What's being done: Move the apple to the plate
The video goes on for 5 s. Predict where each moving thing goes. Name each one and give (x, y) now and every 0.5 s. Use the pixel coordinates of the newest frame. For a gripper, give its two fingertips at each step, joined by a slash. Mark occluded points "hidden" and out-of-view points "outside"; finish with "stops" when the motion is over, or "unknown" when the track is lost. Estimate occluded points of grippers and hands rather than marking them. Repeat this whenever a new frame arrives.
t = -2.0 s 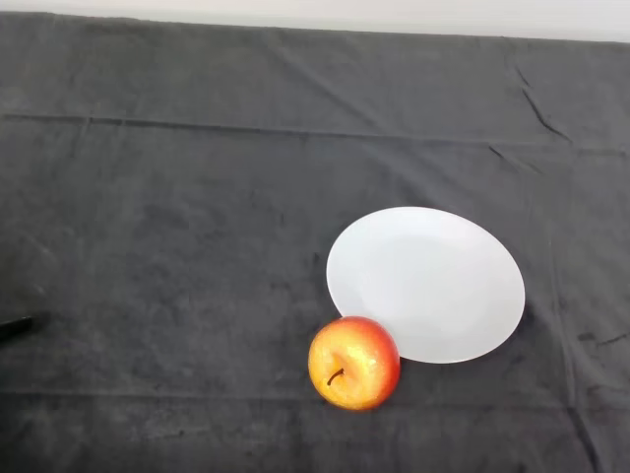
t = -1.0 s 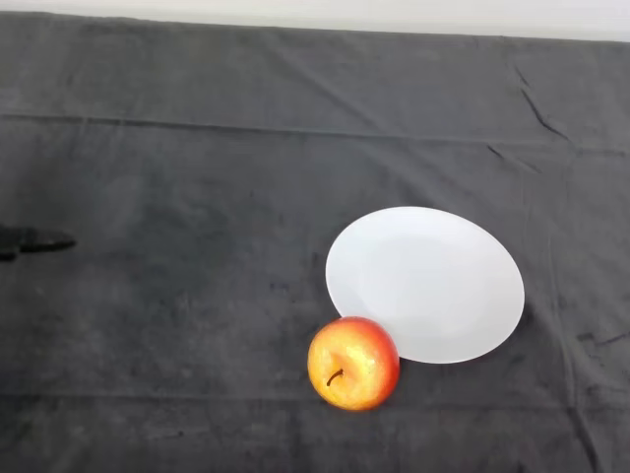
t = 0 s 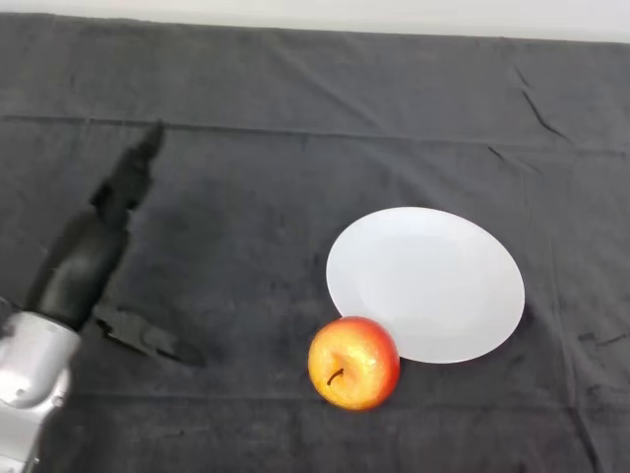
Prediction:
red and yellow apple: (354, 363) (354, 363) (354, 363) (354, 363) (386, 347) (407, 320) (434, 272) (416, 276) (441, 257) (465, 244) (433, 307)
black three-fingered robot gripper: (204, 363)/(160, 121) (264, 416)/(269, 182) (300, 439)/(325, 215) (348, 420)/(390, 291) (380, 402)/(426, 301) (400, 378)/(451, 271) (431, 328)/(471, 223) (403, 322)/(456, 233) (395, 315)/(460, 190) (341, 290)/(392, 102) (227, 234)/(116, 29)

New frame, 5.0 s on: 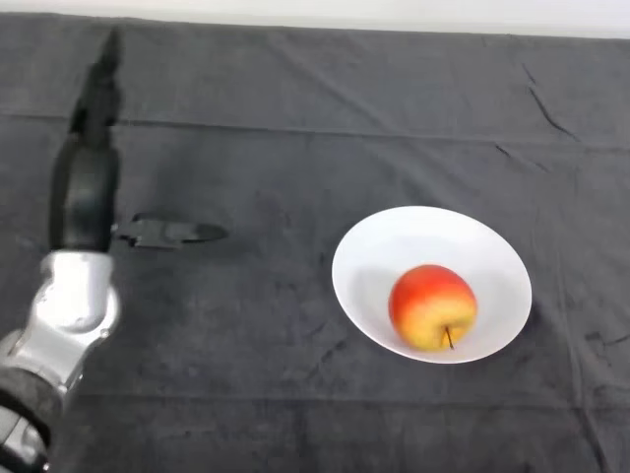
red and yellow apple: (433, 307) (387, 247) (430, 236) (470, 266) (424, 279) (430, 240) (470, 250) (457, 235) (461, 234) (457, 241) (424, 247)
black three-fingered robot gripper: (227, 234)/(116, 29) (121, 204)/(0, 49) (75, 223)/(0, 89) (84, 238)/(0, 99) (80, 249)/(0, 108) (40, 240)/(0, 108) outside outside outside outside outside

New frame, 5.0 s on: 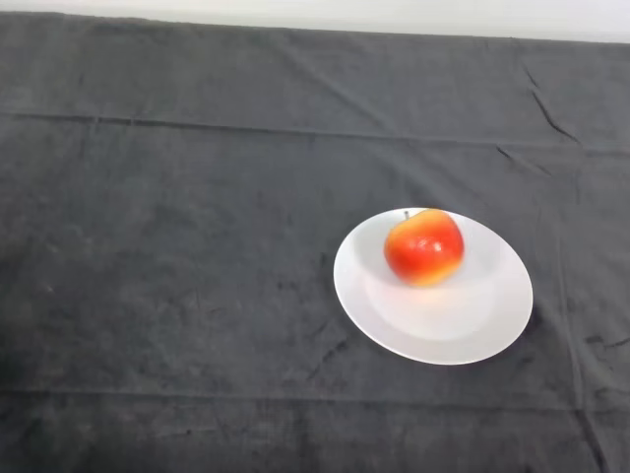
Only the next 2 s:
red and yellow apple: (424, 247) (427, 264) (446, 279) (436, 280) (441, 282)

